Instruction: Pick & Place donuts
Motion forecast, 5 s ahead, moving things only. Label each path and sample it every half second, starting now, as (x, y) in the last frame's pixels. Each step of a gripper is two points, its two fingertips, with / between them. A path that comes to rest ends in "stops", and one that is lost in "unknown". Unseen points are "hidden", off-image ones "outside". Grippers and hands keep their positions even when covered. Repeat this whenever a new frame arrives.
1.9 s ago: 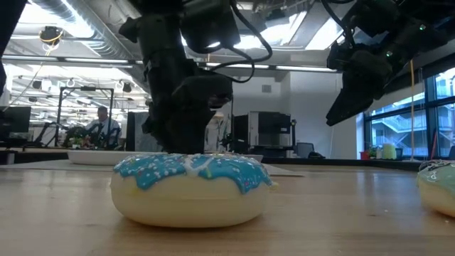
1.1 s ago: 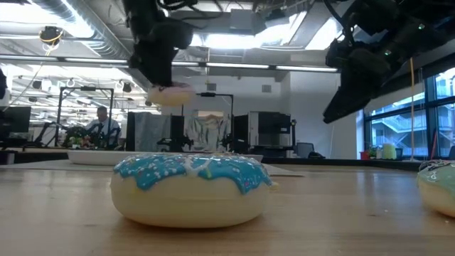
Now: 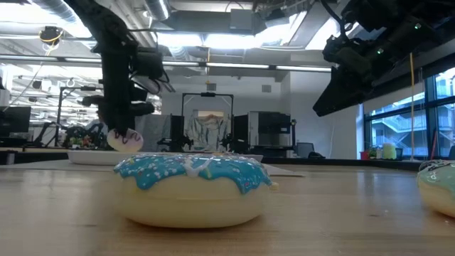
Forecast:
pink frosted donut: (125, 140) (126, 141) (125, 144) (123, 148) (121, 152) stops
robot's left gripper: (118, 138)/(122, 139) (123, 138)/(129, 139) (116, 140)/(126, 141) (112, 144)/(125, 147) (110, 142)/(127, 145) (168, 103)/(179, 93) (193, 70)/(188, 43) (197, 88)/(193, 66) (208, 138)/(196, 129) (208, 161)/(193, 159) (209, 183)/(193, 185)

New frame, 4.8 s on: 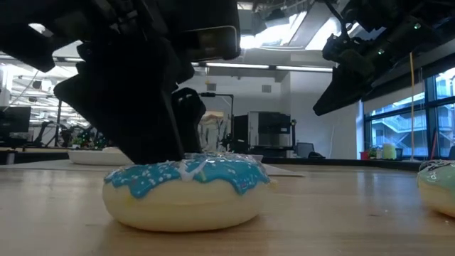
blue sprinkled donut: (186, 192) (185, 187) (184, 182) (186, 148) (188, 78) (166, 88) (153, 116) (141, 141) (142, 148) (145, 150) (146, 151)
robot's left gripper: (198, 190)/(178, 197) (214, 180)/(200, 181) (202, 184)/(191, 190) (207, 178)/(204, 177) (190, 90)/(190, 86) (136, 84)/(139, 85) (140, 123)/(145, 123) (136, 140)/(139, 142) (136, 148)/(140, 150) (136, 149)/(144, 152) (143, 140)/(152, 144)

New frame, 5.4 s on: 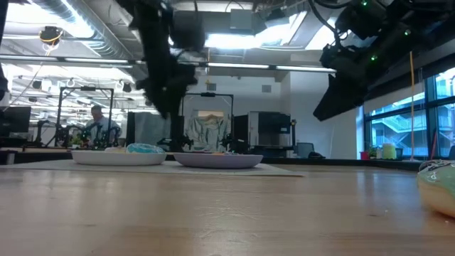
chocolate frosted donut: hidden hidden hidden hidden hidden hidden (404, 104) (343, 59) (295, 21) (292, 17) (287, 17)
robot's left gripper: (166, 119)/(175, 121) (238, 72)/(246, 62) (251, 53)/(259, 40) (251, 51)/(260, 37) (252, 49)/(260, 34) (251, 50)/(260, 35) (260, 34)/(263, 20) (262, 25)/(259, 27) (268, 7)/(263, 17) (270, 3)/(265, 12) (269, 5)/(266, 10)
robot's right gripper: (314, 116)/(319, 120) (370, 95)/(373, 107) (448, 118)/(450, 131) outside outside outside (370, 95)/(369, 99) (299, 41)/(300, 48) (295, 32)/(295, 39) (288, 27)/(289, 35) (283, 26)/(283, 34)

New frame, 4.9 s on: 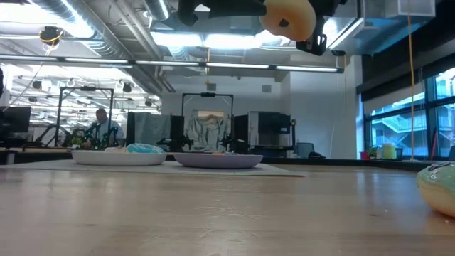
chocolate frosted donut: (288, 16) (284, 19) (281, 23) (249, 49) (166, 80) (136, 103) (106, 125) (98, 133) (98, 134) (100, 136) (103, 140)
robot's left gripper: (269, 5)/(266, 10) (266, 10)/(266, 11) (264, 15)/(264, 15) (242, 39)/(242, 39) (150, 67)/(150, 67) (116, 97)/(116, 97) (95, 118)/(95, 118) (92, 122)/(93, 122) (93, 119)/(94, 119) (95, 125)/(97, 126) (92, 138)/(97, 140)
robot's right gripper: (283, 26)/(284, 34) (281, 27)/(281, 35) (285, 11)/(285, 30) (292, 3)/(293, 18) (291, 30)/(294, 37) (288, 40)/(292, 47) stops

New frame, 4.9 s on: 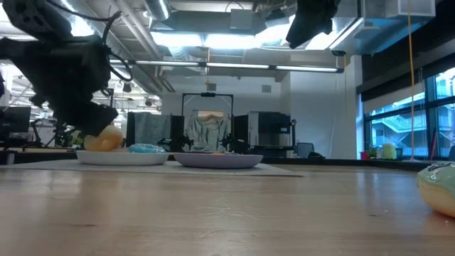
green frosted donut: (442, 188) (442, 188) (442, 188) (442, 188) (442, 188) (442, 188) (442, 186) (440, 183) (439, 179) (392, 148) (315, 98)
robot's left gripper: (94, 132)/(98, 134) (90, 139)/(99, 143) (90, 141)/(104, 147) (144, 89)/(157, 82) (178, 72)/(190, 60) (190, 82)/(202, 69) (194, 80)/(205, 65) (194, 75)/(201, 58) (193, 74)/(201, 56) (202, 59)/(208, 40) (209, 43)/(214, 22)
robot's right gripper: (288, 42)/(291, 48) (288, 42)/(291, 48) (288, 42)/(291, 48) (302, 50)/(300, 58) (339, 89)/(326, 97) (421, 93)/(384, 105) (443, 103)/(396, 123) outside/(449, 198) outside (374, 116)/(368, 118) (284, 77)/(283, 78)

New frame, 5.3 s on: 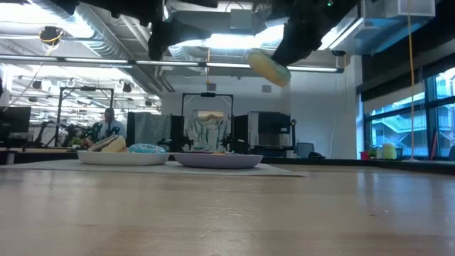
green frosted donut: (269, 68) (264, 68) (256, 67) (253, 66) (252, 65) (250, 65) (234, 71) (174, 98) (124, 123) (113, 138) (114, 139)
robot's left gripper: (212, 34)/(217, 7) (211, 34)/(222, 25) (237, 53)/(251, 48) (236, 55)/(248, 52) (237, 56)/(243, 55) (239, 56)/(240, 56) (227, 54)/(228, 54) (156, 70)/(156, 70) (117, 114)/(117, 114) (104, 130)/(104, 130) (102, 129)/(105, 130)
robot's right gripper: (267, 71)/(268, 72) (261, 73)/(262, 74) (256, 70)/(257, 72) (253, 67)/(255, 68) (251, 65)/(253, 66) (251, 65)/(253, 66) (265, 27)/(271, 35) (288, 16)/(294, 26) (275, 46)/(281, 51) (273, 51)/(279, 56) (273, 51)/(279, 56)

